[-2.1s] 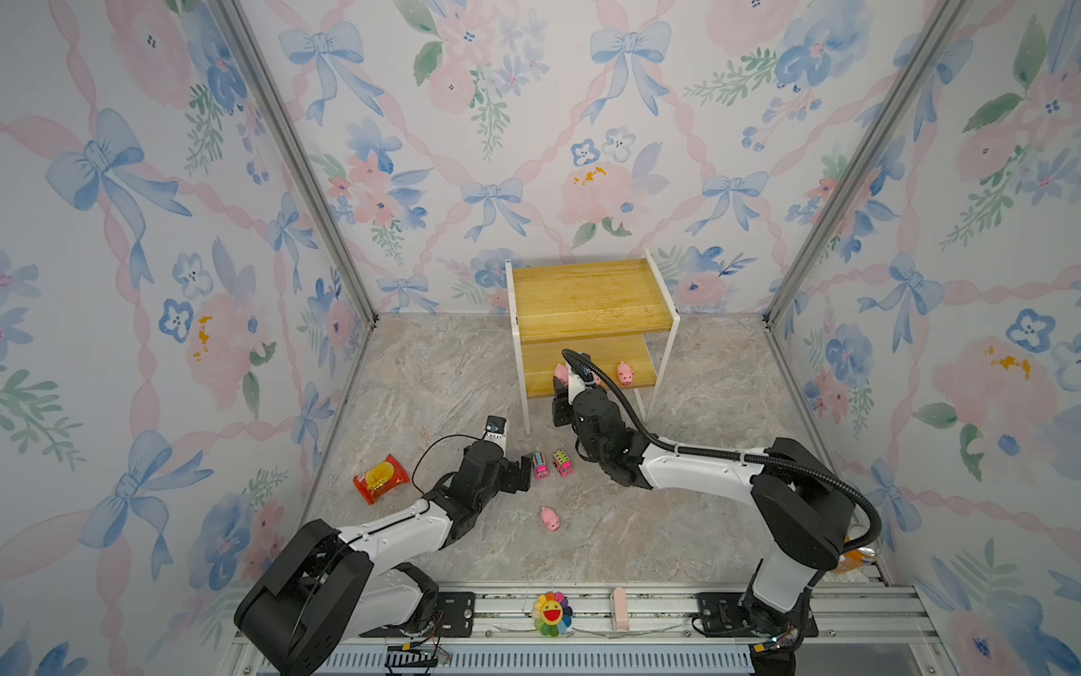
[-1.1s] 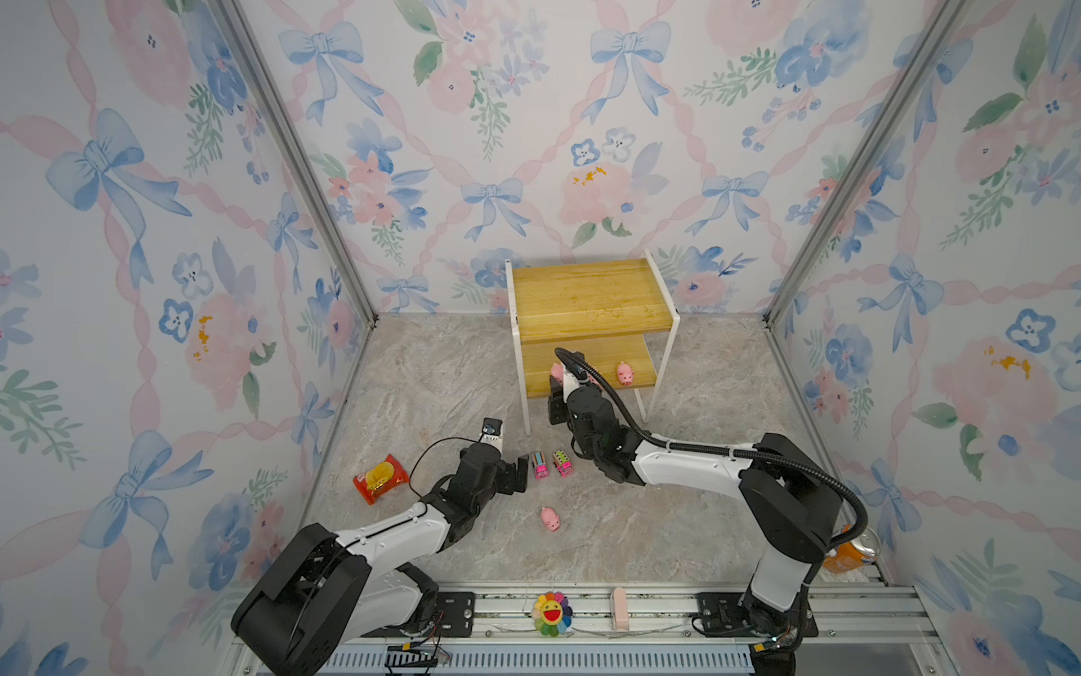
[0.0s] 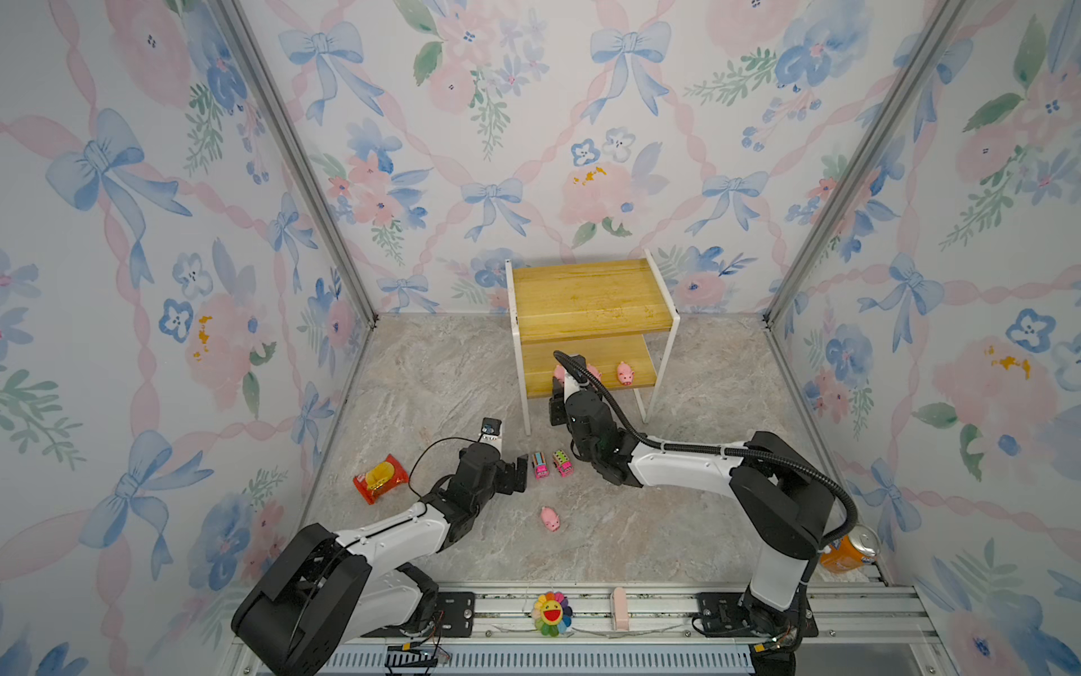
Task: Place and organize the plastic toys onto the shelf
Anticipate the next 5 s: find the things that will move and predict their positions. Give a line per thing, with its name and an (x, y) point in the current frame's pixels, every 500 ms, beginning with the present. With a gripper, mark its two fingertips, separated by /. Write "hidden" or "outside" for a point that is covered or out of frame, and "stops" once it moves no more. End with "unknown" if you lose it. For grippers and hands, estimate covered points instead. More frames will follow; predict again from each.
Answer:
robot's right gripper: (554, 379)/(570, 376) (554, 379)/(570, 376) (556, 378)/(572, 376) (558, 378)/(574, 375) (560, 377)/(578, 375) (560, 377)/(578, 374) (558, 377)/(580, 374) (558, 391)/(583, 385) (574, 430)/(598, 419) (603, 477)/(626, 463) (579, 525)/(600, 502)

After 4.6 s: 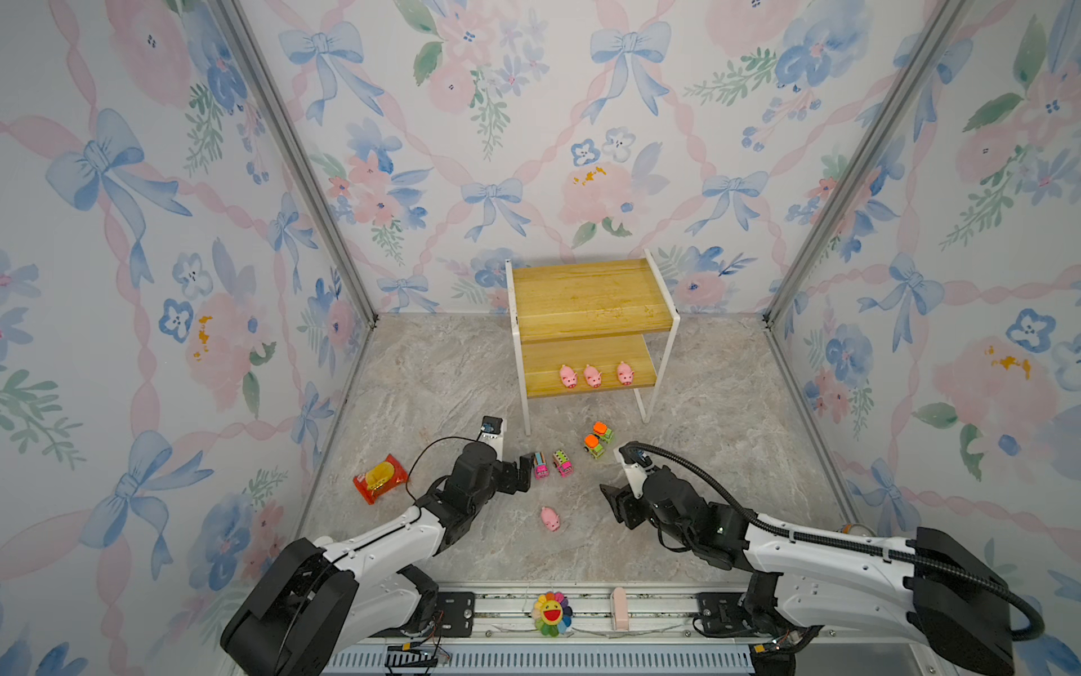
pink toy pig: (551, 519) (551, 519) (551, 519) (551, 519) (551, 519) (551, 519) (551, 516) (552, 513) (554, 509) (536, 491) (532, 491)
robot's right gripper: (601, 488)/(624, 473) (570, 531)/(592, 507) (550, 530)/(571, 505) (542, 526)/(563, 503) (544, 530)/(562, 510) (545, 530)/(560, 512) (544, 526)/(560, 507) (544, 521)/(558, 504) (547, 519)/(558, 506) (531, 475)/(544, 463) (535, 435)/(551, 424)

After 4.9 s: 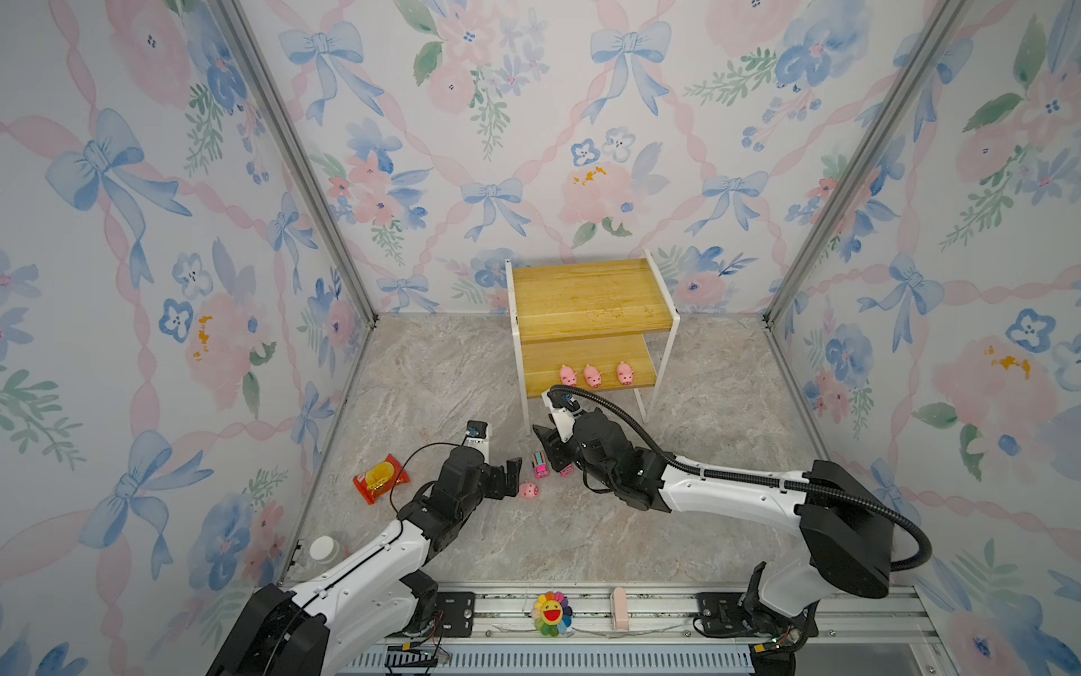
pink toy pig: (530, 490) (539, 493) (539, 493) (540, 491) (541, 489) (543, 480) (545, 459) (546, 437) (546, 413) (546, 390) (544, 380)
robot's right gripper: (533, 428)/(548, 418) (543, 475)/(560, 457) (543, 505)/(557, 484) (532, 500)/(544, 482) (535, 498)/(542, 487) (539, 495)/(545, 487) (543, 482)/(548, 475) (542, 424)/(549, 418) (547, 399)/(556, 395) (540, 386)/(551, 383) (536, 387)/(547, 384)

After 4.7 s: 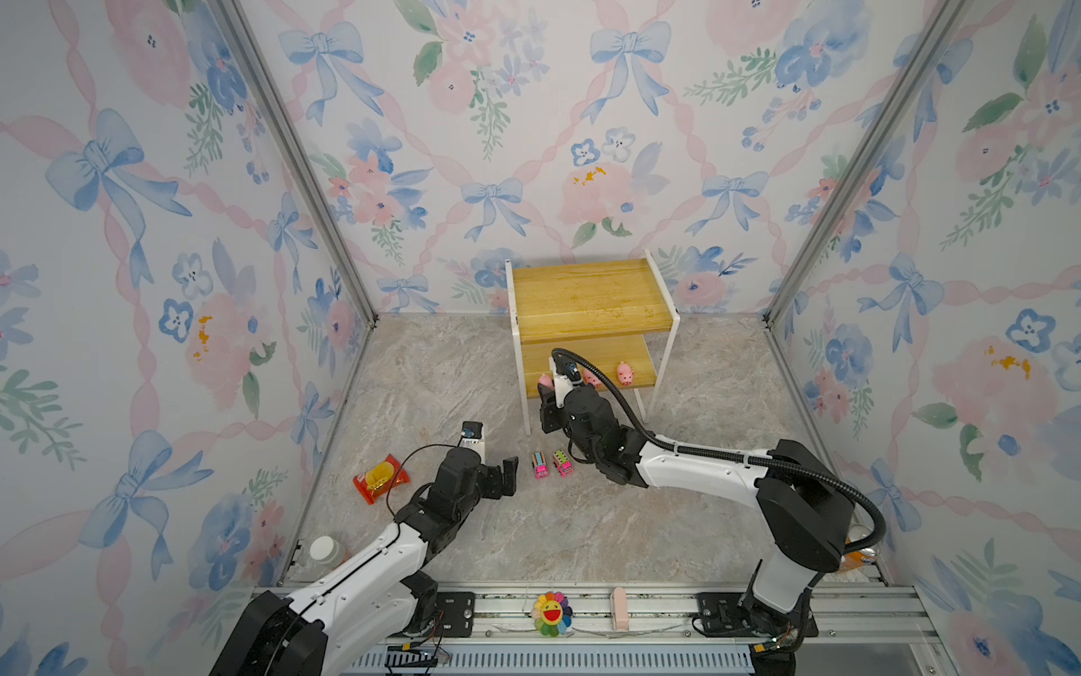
pink toy pig: (546, 380) (542, 379) (539, 377) (537, 373) (537, 371) (538, 374) (540, 379) (542, 413) (535, 447) stops
pink and green toy car: (562, 461) (562, 461) (562, 461) (562, 461) (562, 461) (562, 461) (562, 461) (579, 477) (608, 505) hidden hidden
robot's right gripper: (538, 386)/(549, 383) (535, 385)/(546, 382) (534, 381)/(545, 378) (532, 377)/(543, 375) (532, 374)/(544, 372) (529, 375)/(546, 372) (529, 382)/(552, 377) (540, 420)/(567, 409) (553, 436)/(579, 423) (545, 466)/(564, 452) (519, 479)/(528, 468)

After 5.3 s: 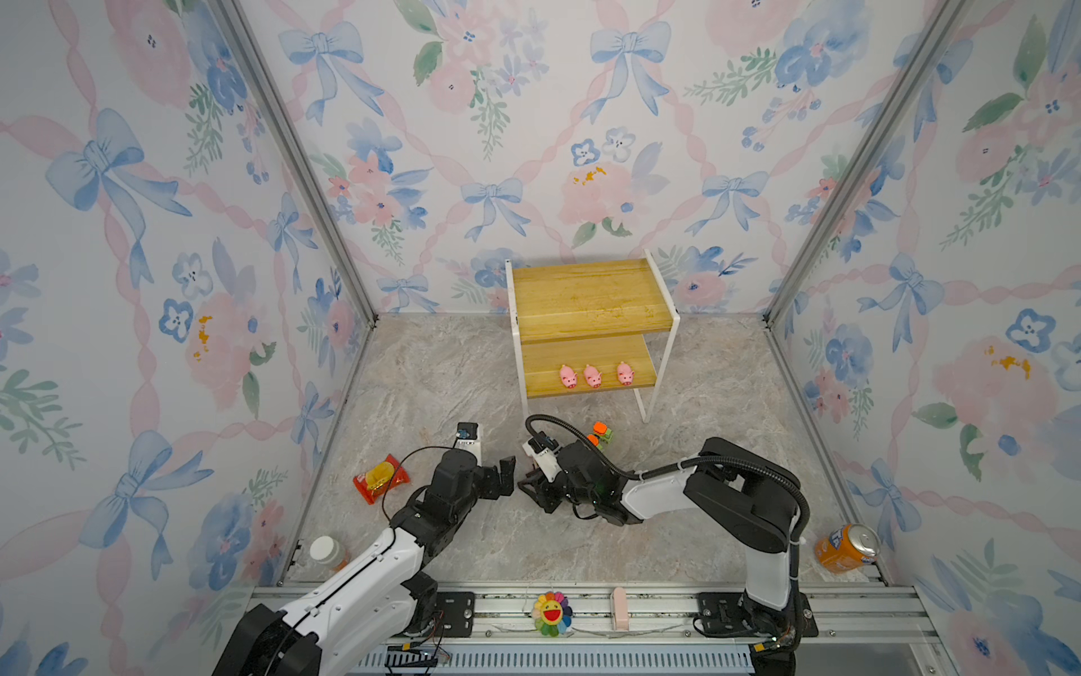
pink and teal toy truck: (539, 468) (551, 455) (558, 448) hidden hidden hidden hidden hidden hidden hidden hidden
robot's left gripper: (472, 457)/(513, 459) (472, 457)/(512, 458) (472, 457)/(512, 459) (472, 460)/(512, 462) (473, 462)/(513, 464) (473, 464)/(513, 466) (485, 459)/(523, 464) (501, 458)/(538, 468) (502, 461)/(538, 472) (507, 458)/(540, 470) (511, 455)/(543, 468)
robot's right gripper: (519, 485)/(527, 477) (540, 474)/(549, 467) (555, 455)/(566, 450) (540, 465)/(552, 457) (538, 462)/(549, 456) (537, 449)/(550, 444) (545, 447)/(558, 442) (548, 444)/(561, 439) stops

